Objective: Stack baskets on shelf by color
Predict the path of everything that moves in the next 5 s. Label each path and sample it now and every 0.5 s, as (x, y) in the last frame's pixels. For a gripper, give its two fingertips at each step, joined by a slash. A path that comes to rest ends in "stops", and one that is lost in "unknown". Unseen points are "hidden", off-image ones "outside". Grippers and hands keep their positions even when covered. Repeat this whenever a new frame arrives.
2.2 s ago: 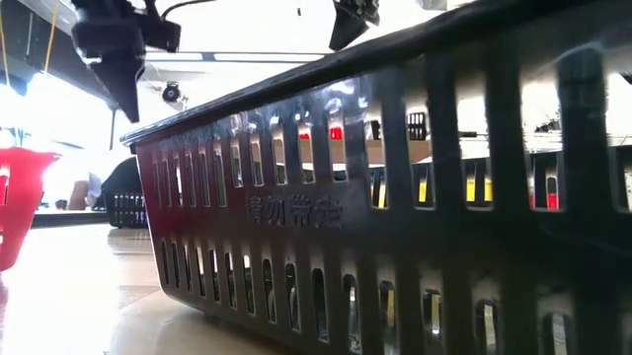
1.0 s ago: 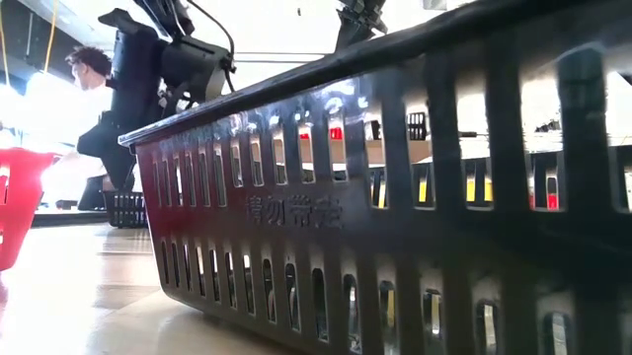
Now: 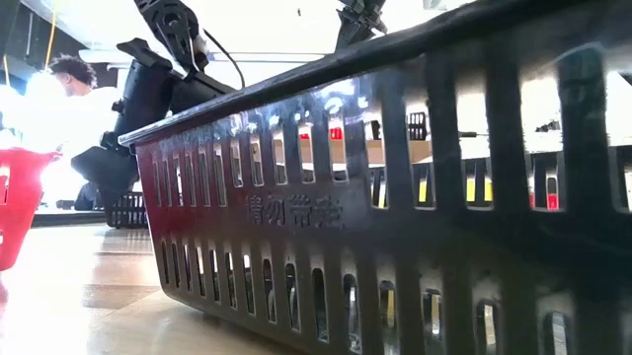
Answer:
black plastic basket: (150, 209) (149, 201) (132, 173) (122, 128) (124, 79) (133, 37) (166, 25) (192, 15) (187, 11) (181, 8) (173, 6)
robot's left gripper: (115, 196)/(109, 202) (107, 197)/(107, 197) (86, 160)/(86, 160) (39, 130)/(39, 130) (13, 72)/(13, 72) (54, 9)/(53, 9) (91, 4)/(90, 4) (122, 30)/(122, 30) (127, 26)/(127, 26) (123, 15)/(121, 15) (119, 15)/(117, 16)
robot's right gripper: (337, 65)/(341, 67) (336, 65)/(341, 67) (323, 52)/(329, 55) (310, 32)/(317, 37) (302, 11)/(310, 20) outside outside outside outside outside outside

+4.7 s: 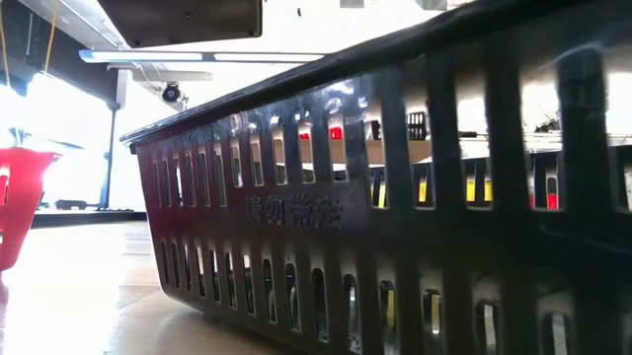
black plastic basket: (178, 6) (170, 6) (164, 6) (171, 5) (178, 4) (234, 23) (290, 40) (337, 44) (356, 39) (376, 43) hidden
robot's left gripper: (120, 15)/(118, 16) (116, 15)/(114, 16) (109, 15)/(107, 16) (111, 11)/(107, 13) (139, 5)/(111, 17) (169, 4)/(140, 18) (184, 22)/(163, 33) (198, 47)/(185, 57) (201, 65)/(190, 74) (200, 74)/(192, 82) (208, 77)/(204, 85)
robot's right gripper: outside outside (263, 2)/outside outside outside outside (316, 34)/(316, 35) (339, 49)/(339, 49) (354, 46)/(354, 46) (386, 44)/(386, 44) (411, 73)/(411, 73)

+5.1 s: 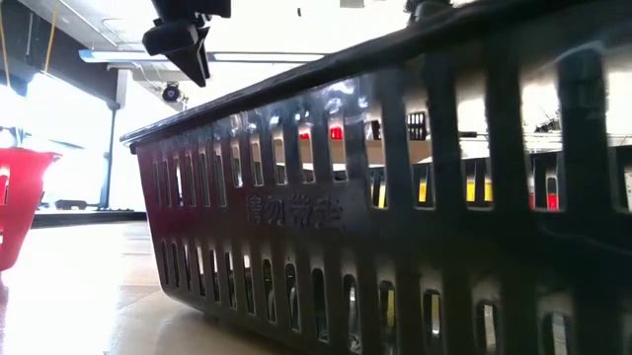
black plastic basket: hidden hidden (398, 107) (398, 109) (397, 115) (397, 115) (397, 113) (397, 114) (397, 119) stops
robot's right gripper: (405, 78)/(405, 78) (395, 97)/(395, 97) (401, 103)/(401, 103) (401, 103)/(401, 103) (399, 104)/(398, 103) (397, 102)/(396, 101) (395, 102)/(395, 101) (391, 92)/(391, 92) (394, 104)/(395, 104) (396, 113)/(397, 114) (383, 70)/(383, 73)

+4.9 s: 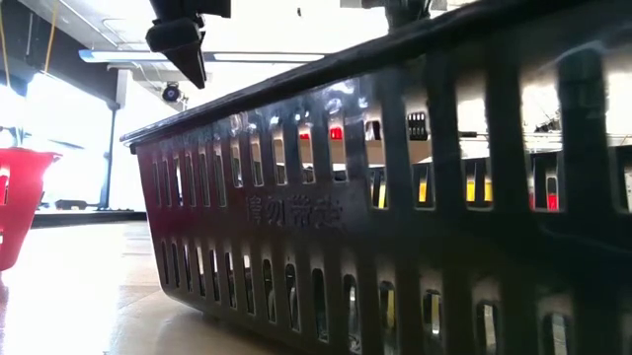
yellow plastic basket: (439, 199) (439, 199) (439, 199) (439, 199) (439, 199) (438, 195) (373, 137) (306, 81) (278, 63) (266, 48) (262, 46)
robot's left gripper: (205, 81)/(203, 88) (197, 87)/(194, 85) (196, 76)/(186, 71) (191, 64)/(177, 57) (189, 64)/(177, 56) (197, 58)/(186, 48) (202, 36)/(188, 22) outside (248, 8)/(237, 10) (249, 42)/(240, 50) (250, 53)/(246, 56)
robot's right gripper: (385, 79)/(385, 81) (404, 61)/(405, 68) (437, 105)/(443, 110) (462, 174)/(471, 175) (459, 210)/(469, 211) (453, 219)/(454, 219) (380, 144)/(380, 144) (336, 75)/(336, 75) (305, 72)/(305, 72) (296, 50)/(296, 50) (295, 47)/(295, 47)

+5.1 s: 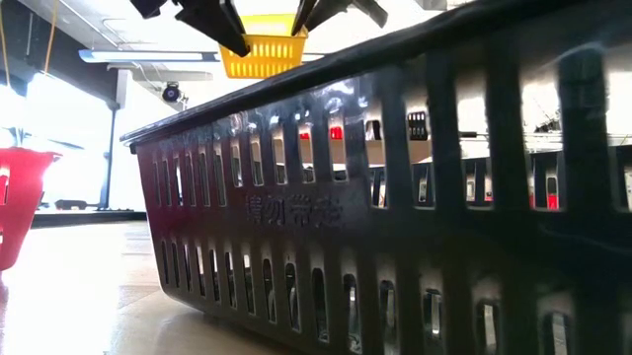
yellow plastic basket: (262, 46) (262, 50) (259, 52) (249, 54) (252, 77) hidden hidden hidden hidden hidden hidden
robot's left gripper: (249, 53)/(247, 55) (248, 53)/(248, 54) (243, 45)/(243, 45) (232, 41)/(232, 41) (237, 68)/(237, 68) (238, 87)/(238, 87) (241, 100)/(241, 100) (240, 100)/(238, 101) (236, 101)/(230, 105) (230, 88)/(226, 89) (228, 79)/(226, 79)
robot's right gripper: (294, 47)/(294, 47) (295, 51)/(301, 55) (313, 12)/(327, 24) outside outside/(364, 2) outside/(366, 9) (358, 0)/(367, 9) (358, 1)/(368, 11) (382, 22)/(393, 31) (427, 42)/(435, 48) (486, 95)/(487, 101)

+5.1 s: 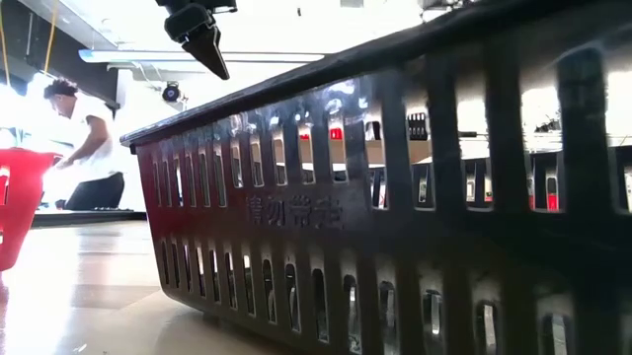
robot's right gripper: (497, 109)/(496, 114) (528, 176)/(523, 173) (540, 203)/(536, 197) (546, 223)/(541, 215) (542, 221)/(540, 214) (543, 214)/(543, 214) (536, 201)/(536, 201) (533, 199)/(533, 198) (535, 207)/(536, 199) (539, 219)/(539, 211) (536, 216)/(536, 213)

